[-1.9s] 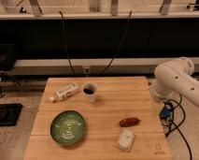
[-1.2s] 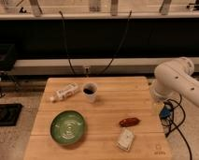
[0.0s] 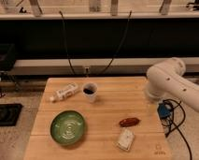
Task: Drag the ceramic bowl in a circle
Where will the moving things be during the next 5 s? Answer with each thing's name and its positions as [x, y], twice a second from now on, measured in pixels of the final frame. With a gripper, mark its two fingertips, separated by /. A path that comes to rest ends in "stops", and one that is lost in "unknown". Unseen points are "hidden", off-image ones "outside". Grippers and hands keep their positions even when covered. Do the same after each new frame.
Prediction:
robot's right gripper: [147, 116]/[141, 93] [142, 117]/[136, 94] [132, 118]/[125, 96] [126, 120]/[116, 98] [120, 123]/[108, 102] [112, 126]/[98, 107] [107, 128]/[92, 111] [103, 130]/[87, 114] [100, 132]/[82, 118] [98, 134]/[80, 121] [97, 134]/[78, 123]

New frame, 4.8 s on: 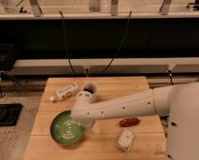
green ceramic bowl: [68, 128] [68, 128] [68, 128] [68, 128] [68, 128] [68, 128] [68, 128] [70, 127] [74, 125] [76, 120] [76, 119]
robot's right gripper: [97, 134]/[78, 122] [97, 134]/[78, 123] [97, 133]/[78, 124] [98, 133]/[78, 124] [98, 133]/[78, 125] [98, 133]/[78, 126] [97, 133]/[79, 126] [93, 132]/[83, 128] [90, 129]/[89, 129] [91, 127]/[89, 127] [90, 126]/[89, 126]

